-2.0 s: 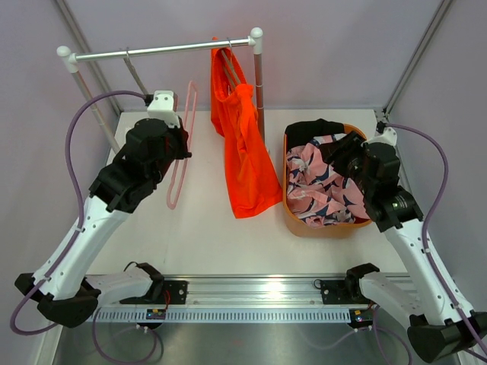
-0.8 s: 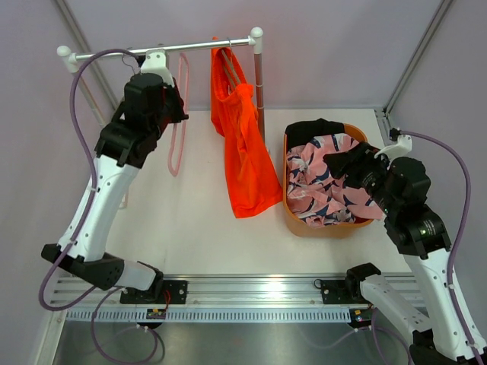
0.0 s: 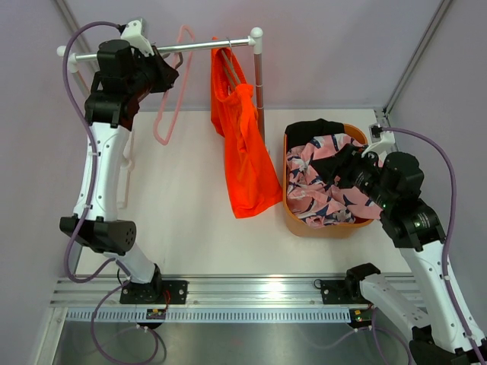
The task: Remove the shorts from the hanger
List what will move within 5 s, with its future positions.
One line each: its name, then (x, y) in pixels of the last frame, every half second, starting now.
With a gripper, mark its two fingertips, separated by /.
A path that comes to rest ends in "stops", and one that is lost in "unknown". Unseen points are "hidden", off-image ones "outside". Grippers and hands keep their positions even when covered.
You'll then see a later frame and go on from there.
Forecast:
orange shorts: (243, 141) (243, 141) (243, 141) (243, 141) (243, 141) (243, 141) (243, 140) (243, 139) (243, 138) (243, 137) (239, 126)
robot's left gripper: (176, 72)/(176, 72) (182, 73)/(182, 73) (182, 75)/(182, 75) (176, 87)/(180, 86) (162, 77)/(169, 76) (203, 76)/(210, 76) (236, 75)/(243, 74) (225, 58)/(233, 55) (225, 62)/(232, 59) (228, 64)/(233, 62) (231, 62)/(231, 62)
robot's right gripper: (313, 162)/(327, 163) (309, 163)/(324, 163) (307, 166)/(321, 166) (306, 167)/(320, 167) (306, 167)/(320, 167) (306, 168)/(320, 168) (307, 174)/(322, 174) stops

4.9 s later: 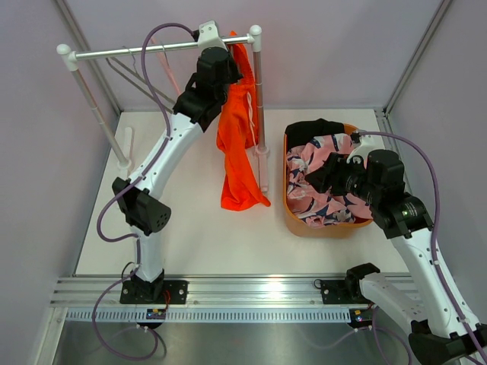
pink hanger: (172, 81) (174, 84) (172, 79) (172, 84) (173, 90) (173, 90) (176, 90) (173, 89) (176, 86) (176, 89) (173, 91)
orange shorts: (240, 126) (236, 126) (230, 123) (221, 137) (209, 161) (205, 200) (204, 226) (211, 230) stops
grey hanger: (233, 71) (232, 73) (228, 71) (220, 88) (210, 117) (214, 168) (215, 199) (224, 206) (224, 206) (222, 204) (217, 203)
robot's left gripper: (231, 62)/(231, 62) (230, 63)/(230, 63) (229, 61)/(229, 61) (221, 74)/(221, 74) (208, 99)/(208, 99) (214, 155)/(214, 155) (220, 187)/(220, 187) (233, 194)/(233, 194) (233, 194)/(233, 194) (227, 202)/(227, 202) (215, 204)/(215, 204)
robot's right gripper: (306, 177)/(321, 177) (305, 177)/(320, 177) (305, 174)/(320, 174) (305, 173)/(320, 174) (306, 179)/(320, 181) (308, 187)/(322, 189) (291, 189)/(305, 190) (250, 192)/(265, 189) (246, 188)/(258, 187) (264, 179)/(264, 179) (267, 171)/(267, 171)

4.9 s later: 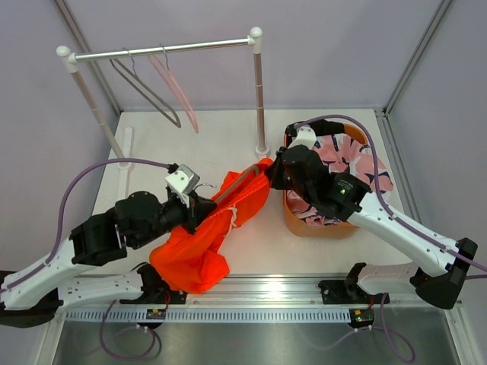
orange shorts: (208, 231) (214, 223) (221, 214) (223, 212) (218, 225) (216, 228) (218, 250) (236, 222) (342, 148) (359, 160) (346, 175)
grey hanger: (216, 204) (220, 194) (225, 184) (225, 173) (223, 160) (221, 133) (210, 115) (195, 121) (192, 142) (196, 156) (199, 162)
robot's left gripper: (216, 204)/(216, 204) (221, 190)/(221, 190) (231, 168)/(231, 168) (220, 168)/(220, 168) (222, 175)/(222, 175) (226, 139)/(226, 139) (213, 104)/(213, 104) (198, 99)/(198, 99) (188, 131)/(188, 131) (198, 141)/(198, 141) (201, 149)/(201, 149)
robot's right gripper: (269, 170)/(269, 170) (234, 204)/(234, 204) (236, 200)/(236, 200) (286, 172)/(286, 172) (270, 170)/(270, 170) (213, 221)/(213, 221) (203, 260)/(203, 260) (241, 195)/(241, 195) (435, 61)/(435, 61) (365, 77)/(365, 77) (375, 77)/(375, 77)

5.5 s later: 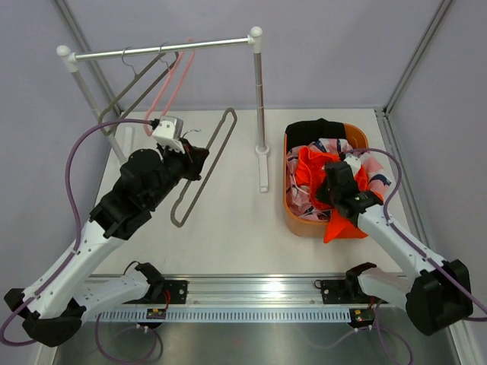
orange shorts: (332, 189) (321, 181) stops
grey hanger: (203, 167) (199, 162) (204, 141) (207, 108) (212, 92) (210, 76) (213, 74) (209, 73) (209, 74) (207, 68) (204, 76)
pink patterned garment: (334, 179) (323, 170) (318, 167) stops
orange basket: (328, 179) (318, 171) (314, 168) stops
robot's left gripper: (207, 151)/(207, 151) (203, 144)/(203, 144) (209, 126)/(209, 126) (215, 87)/(215, 87) (213, 71)/(213, 71) (209, 58)/(209, 58) (211, 61)/(211, 61) (205, 60)/(205, 60) (207, 60)/(208, 60) (208, 72)/(210, 72) (202, 74)/(205, 74)
robot's right gripper: (320, 193)/(320, 193) (296, 178)/(296, 178) (307, 159)/(328, 168) (325, 170)/(348, 174) (324, 182)/(347, 182) (320, 184)/(343, 183) (320, 185)/(343, 183) (319, 186)/(342, 183) (318, 188)/(341, 185) stops

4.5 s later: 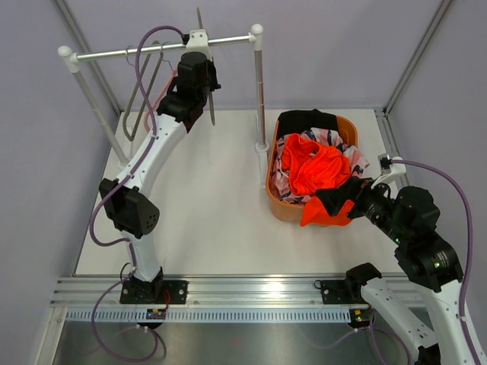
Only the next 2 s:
pink hanger: (164, 88) (171, 86) (174, 87) (176, 88) (177, 91)
grey hanger: (207, 68) (204, 77) (203, 85) (209, 85) (209, 83)
robot's left gripper: (208, 72)/(210, 72) (202, 74)/(205, 74) (200, 76)/(207, 76) (196, 86)/(205, 86) (226, 152)/(236, 157)

